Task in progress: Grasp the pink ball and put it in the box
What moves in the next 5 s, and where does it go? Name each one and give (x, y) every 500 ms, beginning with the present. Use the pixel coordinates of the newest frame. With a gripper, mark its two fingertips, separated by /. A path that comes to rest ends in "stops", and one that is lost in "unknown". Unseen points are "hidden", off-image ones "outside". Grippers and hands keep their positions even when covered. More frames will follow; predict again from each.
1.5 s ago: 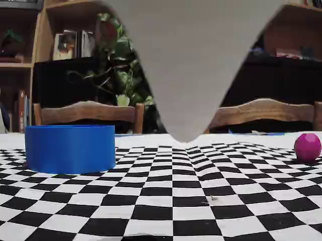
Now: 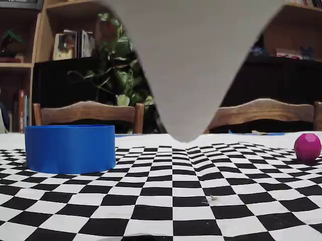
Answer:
pink faceted ball: (307, 148) (307, 148) (307, 148) (307, 148) (307, 148) (303, 148) (298, 148) (294, 148) (273, 148) (240, 149) (207, 150)
white robot gripper: (184, 140)/(185, 142) (184, 140)/(185, 142) (184, 140)/(185, 142) (184, 136)/(185, 138) (183, 118)/(184, 120) outside outside outside outside outside outside

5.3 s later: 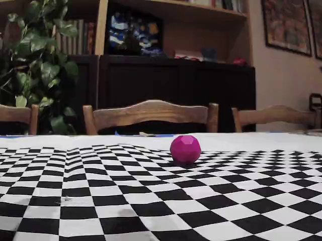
pink faceted ball: (185, 150) (172, 150) (158, 151) (159, 151) (162, 150) (163, 150) (166, 150) (169, 149) (168, 149) (167, 149) (164, 149)
white robot gripper: outside outside outside (96, 21)/(198, 23) (100, 33)/(196, 35) (106, 51)/(194, 54) (111, 68)/(193, 71) (115, 85)/(192, 88) (118, 95)/(190, 98) (122, 105)/(189, 108) (125, 113)/(188, 116)

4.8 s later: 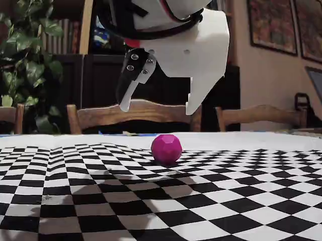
pink faceted ball: (167, 149) (161, 149) (156, 149) stops
white robot gripper: (124, 110)/(188, 114) (126, 116)/(187, 120) (128, 122)/(187, 125) (130, 126)/(186, 130) (131, 130)/(186, 133) (132, 134)/(185, 137) (133, 137)/(185, 141) (134, 141)/(185, 144) (134, 143)/(185, 146) (135, 144)/(185, 147) (135, 146)/(185, 149)

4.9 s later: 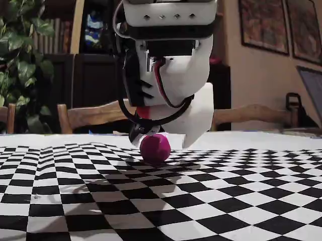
pink faceted ball: (155, 149) (157, 149) (159, 149) (162, 149) (165, 149) (169, 148) (170, 142) (170, 124) (170, 102) (170, 80) (169, 60)
white robot gripper: (135, 145)/(185, 148) (135, 149)/(184, 152) (135, 152)/(184, 155) (138, 154)/(184, 157) (146, 154)/(184, 156) (151, 154)/(184, 155) (152, 149)/(185, 150) (152, 133)/(185, 134) (152, 113)/(186, 114) (151, 92)/(186, 93) (150, 74)/(187, 75)

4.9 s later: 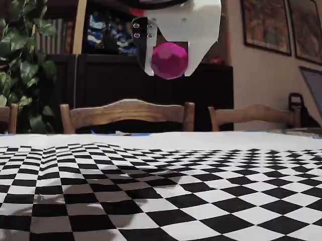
pink faceted ball: (170, 61) (169, 57) (169, 52) (169, 51) (169, 53) (170, 55) (170, 63) (170, 72) (170, 80) (170, 84) (170, 88)
white robot gripper: (150, 75)/(187, 76) (150, 70)/(187, 71) (150, 66)/(186, 66) (150, 64)/(186, 64) (150, 66)/(187, 67) (150, 68)/(187, 69) (150, 76)/(187, 77) (150, 84)/(187, 85) (150, 91)/(187, 92) (151, 95)/(186, 96) (151, 98)/(186, 101)

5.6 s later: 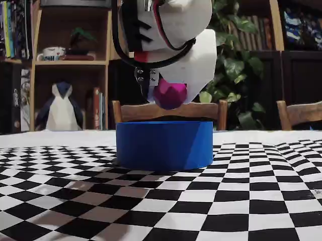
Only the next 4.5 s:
pink faceted ball: (170, 93) (170, 96) (170, 99) (170, 102) hidden hidden hidden hidden hidden hidden
white robot gripper: (152, 102)/(185, 104) (152, 105)/(185, 106) (152, 107)/(185, 109) (149, 104)/(184, 107) (138, 74)/(183, 90) (128, 45)/(182, 73) (135, 29)/(180, 54) (155, 21)/(178, 35) (175, 14)/(177, 16) (178, 52)/(179, 54)

